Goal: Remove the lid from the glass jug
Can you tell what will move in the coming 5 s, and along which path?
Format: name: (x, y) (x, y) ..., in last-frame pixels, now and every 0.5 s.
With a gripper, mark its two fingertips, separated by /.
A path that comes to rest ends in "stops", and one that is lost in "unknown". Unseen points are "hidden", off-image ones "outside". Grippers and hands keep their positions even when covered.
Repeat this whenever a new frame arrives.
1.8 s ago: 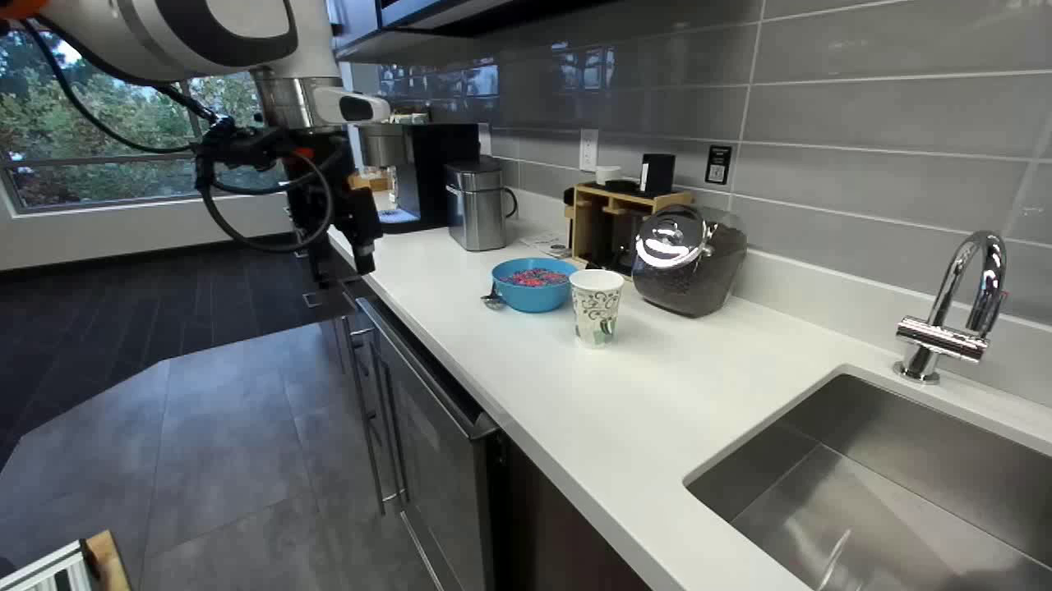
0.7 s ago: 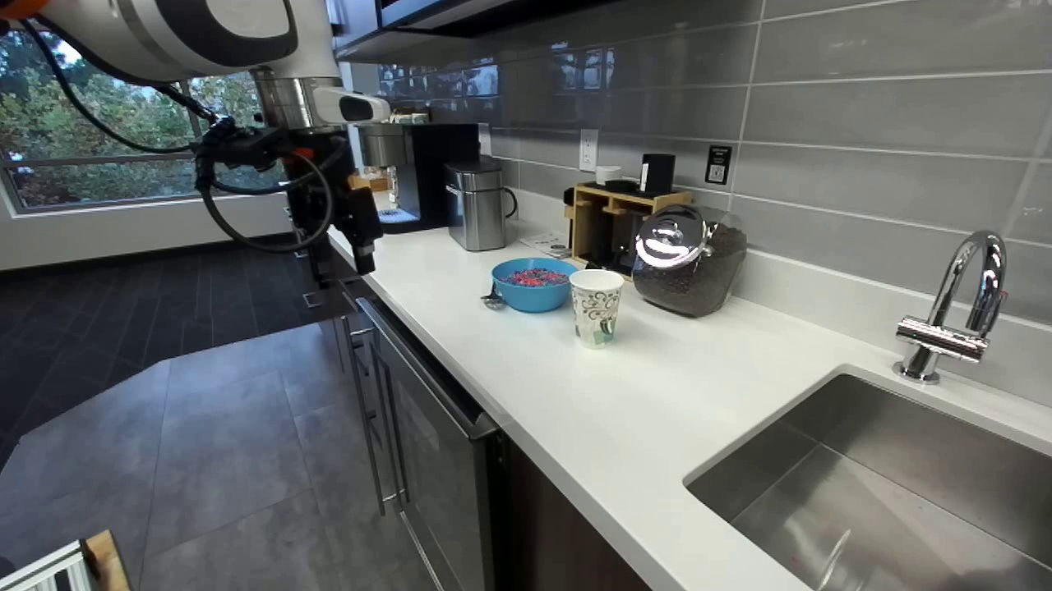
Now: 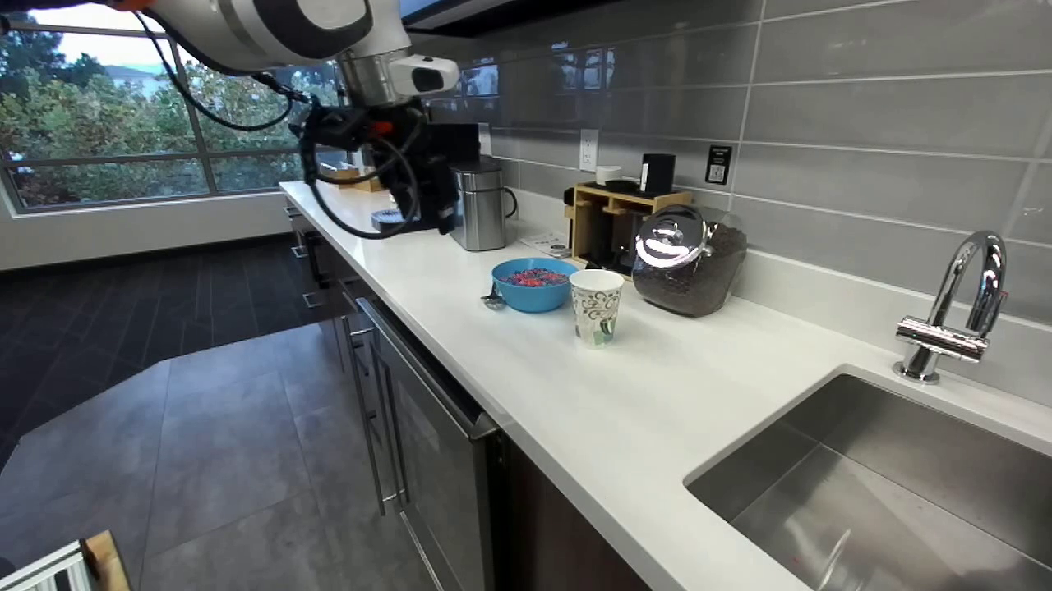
gripper: (450, 231)/(414, 219) (568, 196)/(528, 188) (629, 206)/(590, 198) (654, 213)/(614, 205) (655, 212)/(615, 204) (666, 224)/(626, 215) (677, 225)/(638, 215) (681, 229)/(654, 222) stops

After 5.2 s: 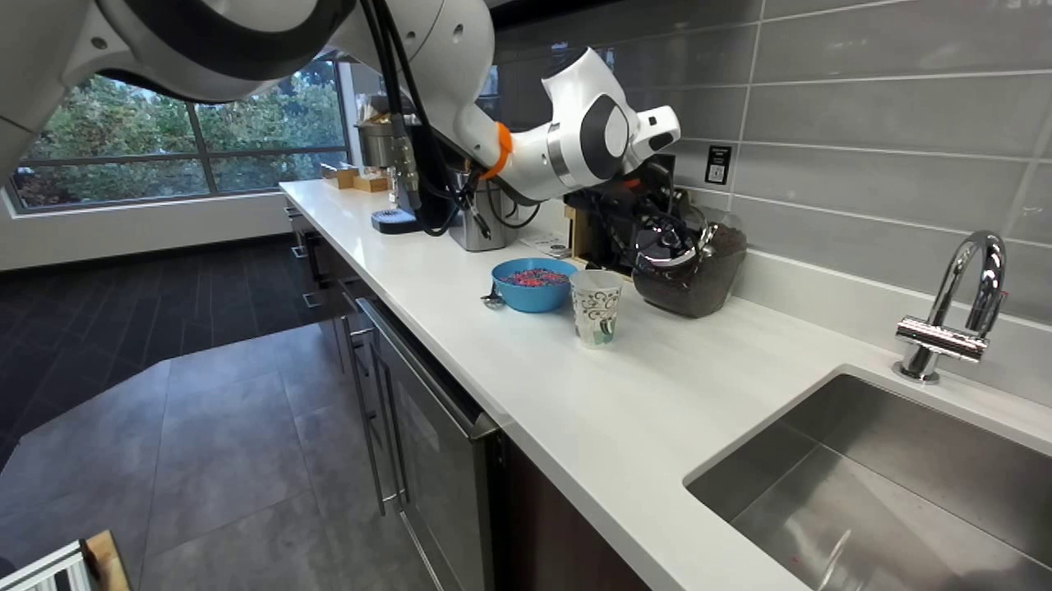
round chrome lid with knob: (667, 240) (667, 234) (669, 228) (689, 240) (707, 256) (705, 301) (694, 332) (689, 350) stops
gripper: (681, 228)/(662, 224) (684, 221)/(665, 216) (682, 217)/(663, 213) (691, 214)/(672, 210) (723, 245)/(703, 240) (722, 292)/(703, 284) (710, 327)/(691, 318) (706, 344)/(687, 334) (705, 351)/(686, 340) stops

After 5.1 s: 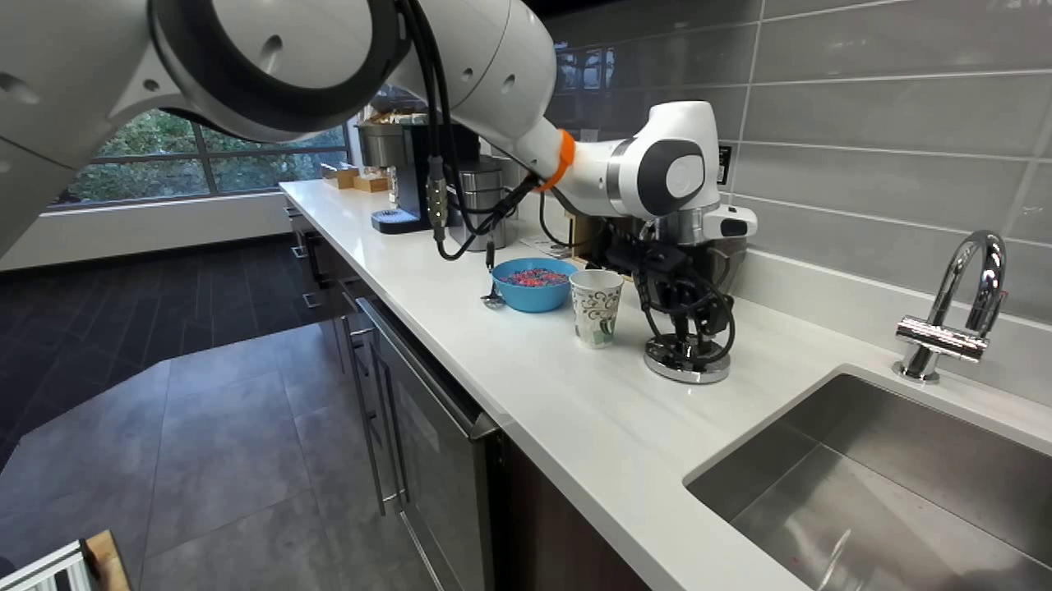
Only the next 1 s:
gripper: (706, 352)/(686, 342) (722, 326)/(681, 309) (717, 267)/(670, 255)

